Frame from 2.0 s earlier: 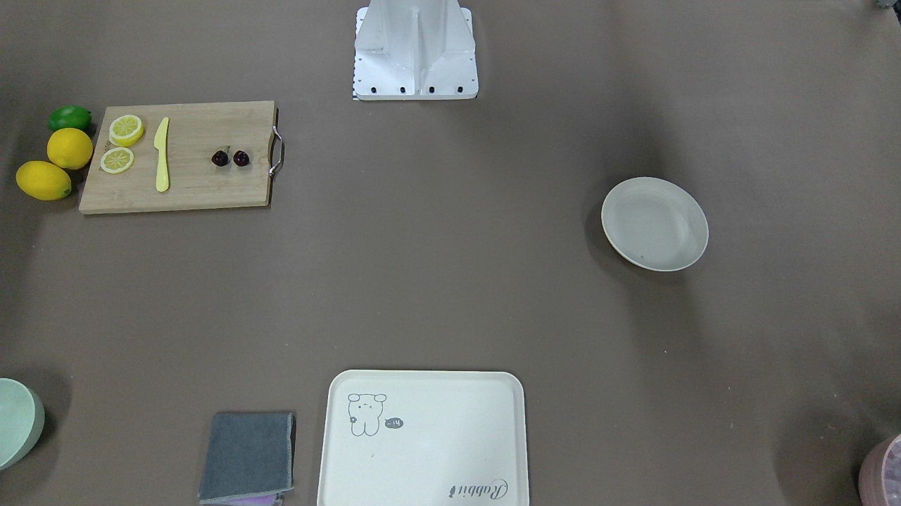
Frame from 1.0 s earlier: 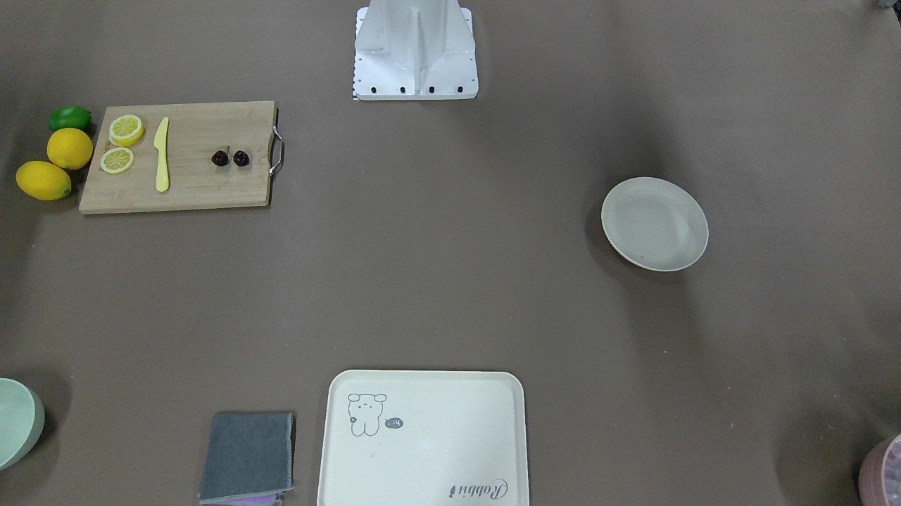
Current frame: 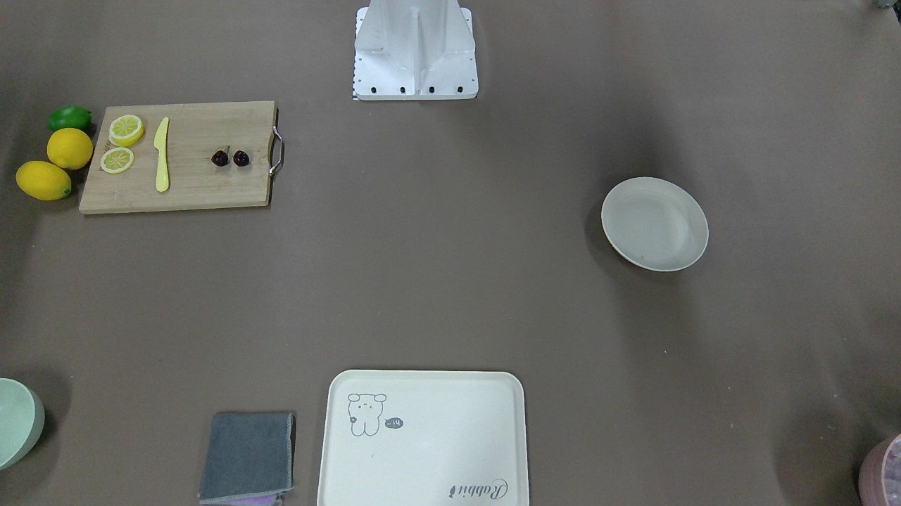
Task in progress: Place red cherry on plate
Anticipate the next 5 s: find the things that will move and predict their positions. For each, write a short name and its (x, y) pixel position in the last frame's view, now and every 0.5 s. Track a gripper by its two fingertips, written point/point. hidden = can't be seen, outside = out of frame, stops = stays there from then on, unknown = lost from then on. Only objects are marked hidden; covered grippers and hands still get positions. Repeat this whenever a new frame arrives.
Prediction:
robot's left gripper: outside outside outside outside outside outside outside/(877, 199) (811, 224)/(767, 214) (725, 227)/(685, 220) (714, 229)/(680, 222) (692, 226)/(689, 225)

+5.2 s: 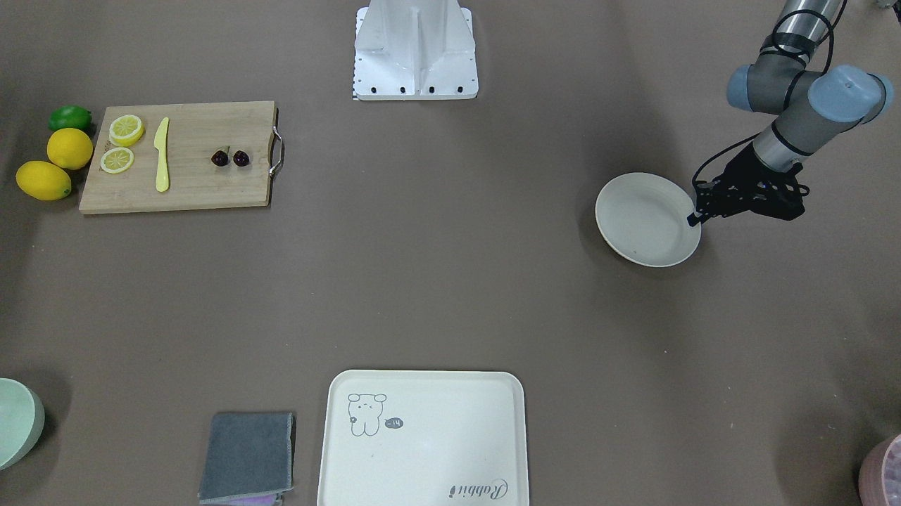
round cream plate: (648, 219) (589, 228) (530, 237) (483, 237) (449, 227) (415, 217) stops
robot's left gripper: (691, 223)/(689, 222) (690, 221)/(688, 220) (626, 243)/(624, 242) (496, 223)/(494, 223) (467, 208)/(464, 208) (486, 216)/(460, 213) (542, 247)/(497, 239) (593, 265)/(545, 255) (608, 270)/(559, 260) stops
robot's right gripper: outside outside outside outside outside outside outside (108, 155)/(47, 171) (171, 149)/(116, 168) (218, 138)/(171, 160) (235, 138)/(192, 161)

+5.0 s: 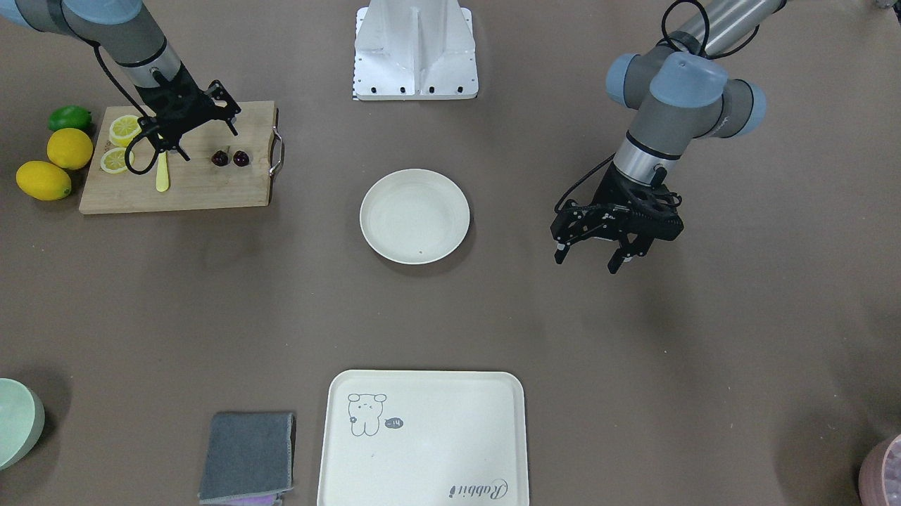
pair of dark red cherries: (231, 157) (229, 158) (226, 159) (224, 160) (289, 168) (336, 180) (378, 191) (408, 200) stops
robot's left gripper: (607, 270)/(558, 261) (606, 269)/(557, 260) (606, 270)/(558, 260) (605, 270)/(557, 261) (607, 271)/(559, 262) (609, 274)/(561, 265) (609, 277)/(561, 269) (610, 279)/(562, 271) (628, 285)/(579, 278) (734, 295)/(678, 288) outside/(886, 242)
robot's right gripper: (235, 139)/(192, 162) (237, 146)/(196, 167) (231, 158)/(214, 167) (229, 158)/(216, 164) (288, 166)/(274, 170) (384, 181)/(370, 184) (408, 200)/(395, 203) (415, 197)/(393, 202) (406, 198)/(357, 206) (272, 225)/(214, 234) (56, 230)/outside

